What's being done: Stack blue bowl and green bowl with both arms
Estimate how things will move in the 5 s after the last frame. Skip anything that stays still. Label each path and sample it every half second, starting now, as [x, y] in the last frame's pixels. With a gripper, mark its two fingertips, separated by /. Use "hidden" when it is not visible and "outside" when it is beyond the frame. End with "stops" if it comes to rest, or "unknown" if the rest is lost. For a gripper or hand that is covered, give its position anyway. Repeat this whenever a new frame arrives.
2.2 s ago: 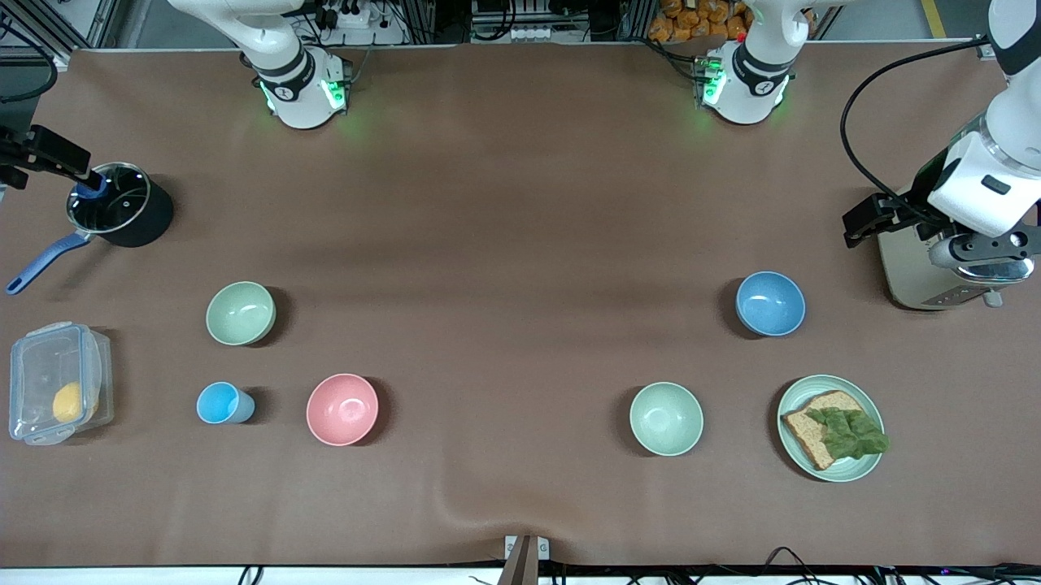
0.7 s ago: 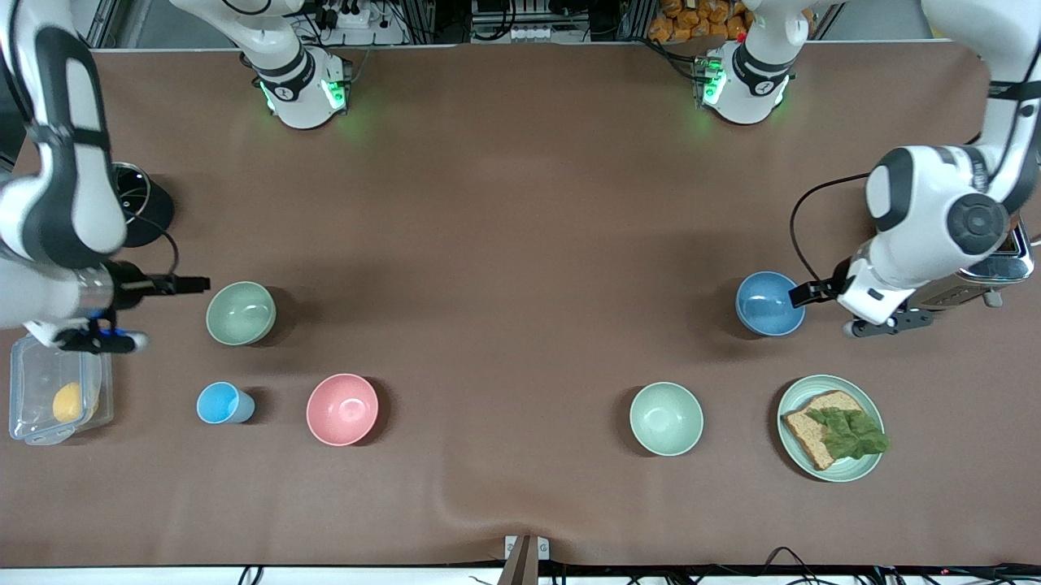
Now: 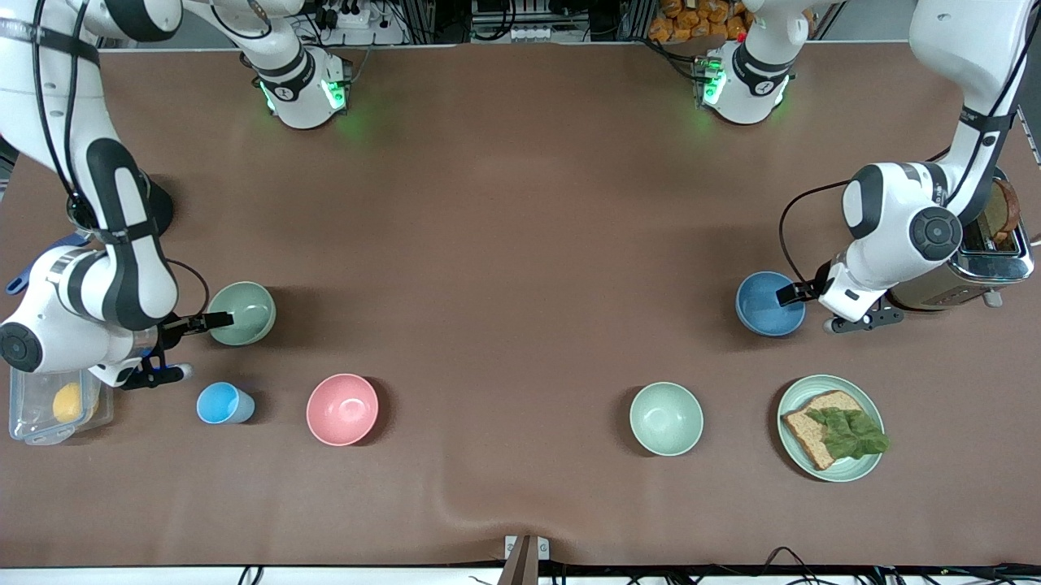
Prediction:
green bowl: [241, 314] [246, 314] [252, 314] [291, 312] [333, 311] [418, 312] [484, 314] [503, 315] [523, 316] [535, 317] [535, 317]
blue bowl: [769, 304] [769, 305] [768, 307] [769, 307] [771, 307] [765, 307] [755, 307] [738, 306] [721, 305] [695, 304] [654, 306]
robot's left gripper: [783, 304]/[824, 295] [783, 304]/[814, 298] [794, 304]/[797, 304] [796, 312]/[798, 312] [803, 307]/[805, 307] [808, 306]/[810, 306] [796, 305]/[798, 305] [770, 302]/[773, 302] [753, 300]/[755, 300] [734, 298]/[736, 297] [698, 300]/[701, 299]
robot's right gripper: [191, 327]/[229, 319] [210, 321]/[239, 316] [229, 318]/[232, 318] [243, 315]/[245, 314] [307, 313]/[308, 313] [389, 316]/[391, 317] [468, 302]/[470, 302] [506, 301]/[508, 301] [512, 297]/[531, 307] [494, 310]/[523, 338] [474, 322]/[497, 356]

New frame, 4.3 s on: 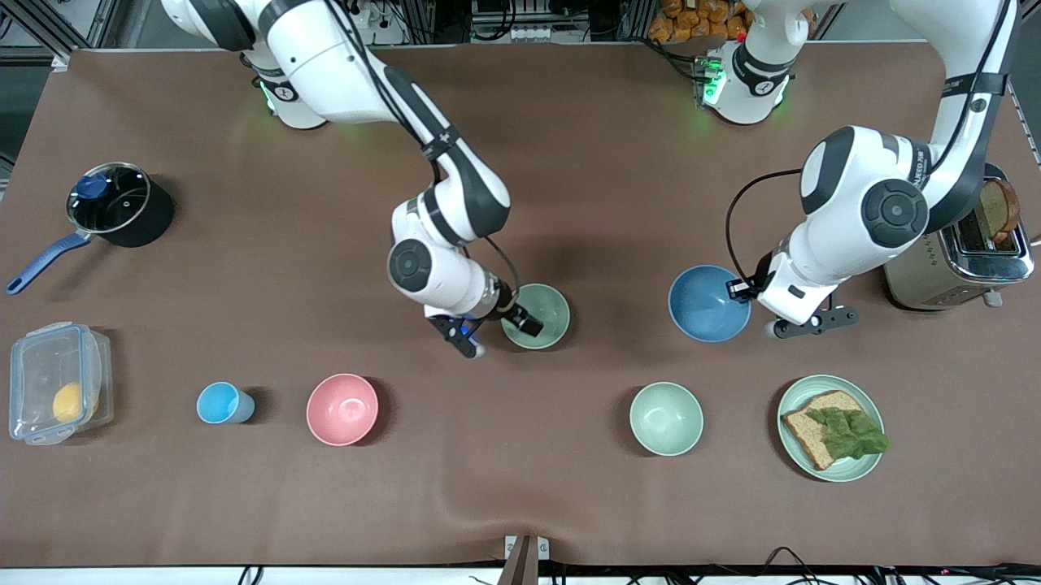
blue bowl: [709, 304] [668, 305] [627, 307] [587, 309] [568, 309] [551, 306] [540, 308] stops
robot's left gripper: [741, 299]/[743, 299] [710, 297]/[712, 297] [660, 299]/[662, 298] [615, 300]/[617, 299] [592, 300]/[594, 299] [575, 294]/[577, 293] [569, 297]/[571, 296] [568, 301]/[570, 300] [560, 309]/[573, 303] [576, 335]/[616, 315] [705, 315]/[752, 288]
robot's right gripper: [507, 301]/[537, 327] [476, 320]/[500, 353] [484, 324]/[505, 357] stops

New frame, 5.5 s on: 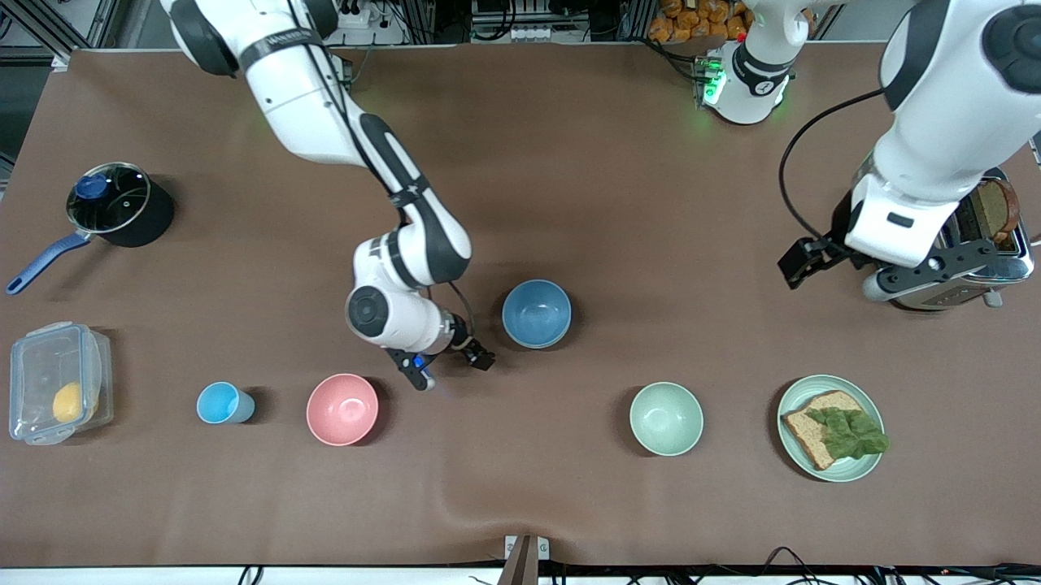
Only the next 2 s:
robot's left gripper: [793, 285]/[852, 266] [849, 258]/[918, 248] [843, 239]/[913, 229] [848, 230]/[916, 220] [861, 227]/[930, 221]
robot's right gripper: [464, 327]/[491, 357] [382, 316]/[420, 339] [236, 285]/[287, 288] [109, 232]/[166, 222] [103, 226]/[164, 220]

